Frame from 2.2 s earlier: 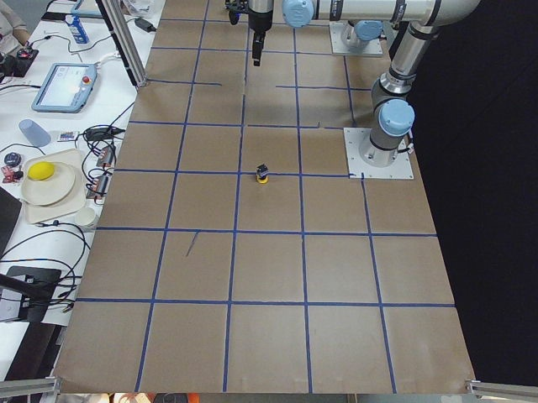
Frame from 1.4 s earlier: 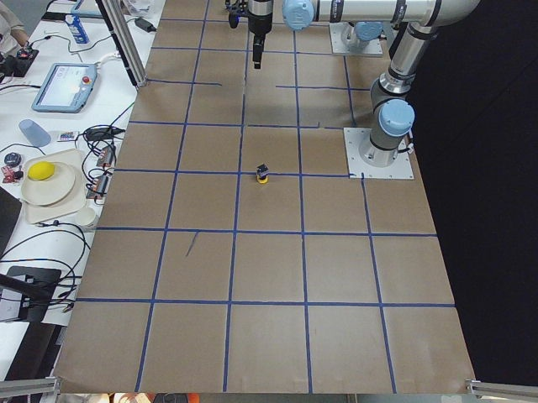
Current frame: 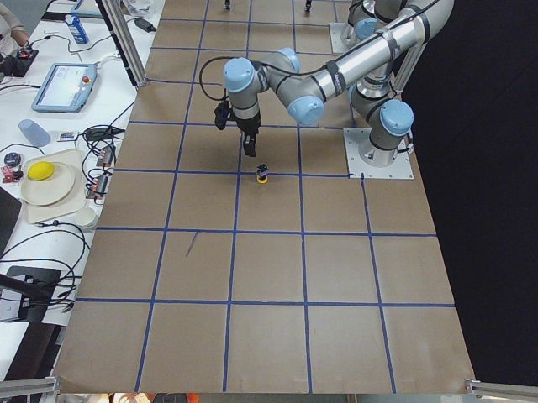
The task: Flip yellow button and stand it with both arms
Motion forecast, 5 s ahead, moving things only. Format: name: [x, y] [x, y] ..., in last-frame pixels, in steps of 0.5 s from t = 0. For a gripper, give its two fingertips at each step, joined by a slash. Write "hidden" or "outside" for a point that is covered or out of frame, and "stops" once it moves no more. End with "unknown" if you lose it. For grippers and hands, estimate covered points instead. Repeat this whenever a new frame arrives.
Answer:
yellow push button with black body: [262, 174] [262, 174] [262, 174] [263, 168] [264, 158] [266, 145] [264, 89] [263, 41] [266, 7] [270, 1] [270, 1]
robot's left gripper: [254, 157]/[256, 136] [258, 180]/[260, 160] [262, 181]/[262, 162] [263, 178]/[263, 166] [264, 174]/[264, 167] [266, 149]/[266, 141] [264, 99]/[264, 91] [263, 56]/[262, 48] [265, 20]/[265, 12] [270, 9]/[270, 0] [270, 6]/outside
robot's right gripper: outside outside outside outside outside outside outside outside [265, 2]/[284, 4] outside outside

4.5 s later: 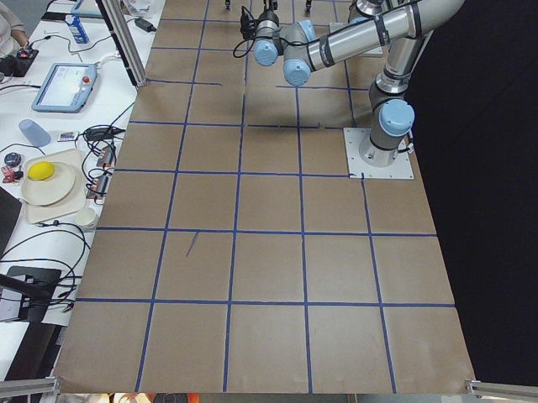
robot's left gripper: [270, 9]/[270, 0] [270, 6]/outside [269, 6]/outside [270, 5]/outside [272, 6]/outside [273, 6]/outside [273, 6]/outside [274, 5]/outside [274, 13]/outside [271, 15]/outside [263, 28]/[260, 2]

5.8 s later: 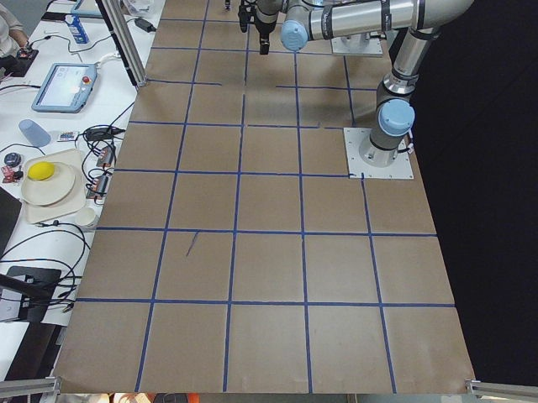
robot's left gripper: [262, 54]/[261, 34] [263, 60]/[263, 44] [270, 65]/[268, 50] [266, 65]/[264, 49] stops
robot's right gripper: outside outside outside outside [263, 0]/outside [263, 1]/outside outside outside outside outside outside

